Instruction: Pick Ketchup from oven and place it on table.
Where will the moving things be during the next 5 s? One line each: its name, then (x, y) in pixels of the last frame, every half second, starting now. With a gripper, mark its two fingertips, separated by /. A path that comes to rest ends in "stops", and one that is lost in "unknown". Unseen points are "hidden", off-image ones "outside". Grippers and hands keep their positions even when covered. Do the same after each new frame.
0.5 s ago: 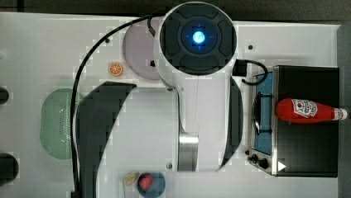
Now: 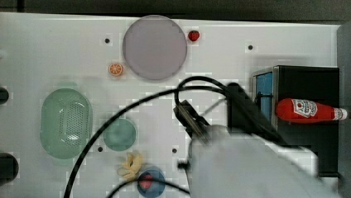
red ketchup bottle: (308, 111) (308, 111) (308, 111) (308, 111) (308, 111) (308, 111) (315, 111) (324, 109) hidden (184, 98) (193, 103)
gripper: (218, 155)/(189, 117) (279, 142)/(260, 99) (316, 137)/(311, 104) (310, 137)/(310, 107) (305, 126)/(306, 98) (306, 128)/(307, 109) (306, 129)/(305, 107) (310, 102)/(303, 75) (211, 80)/(193, 56) (173, 109)/(158, 94) (192, 127)/(181, 112)

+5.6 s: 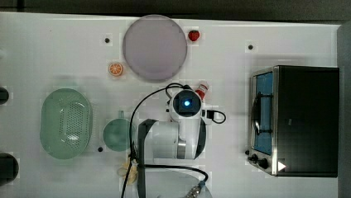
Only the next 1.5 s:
gripper: (189, 127)/(175, 110) (186, 122)/(170, 104) (199, 104)/(179, 79) (205, 91)/(177, 56)

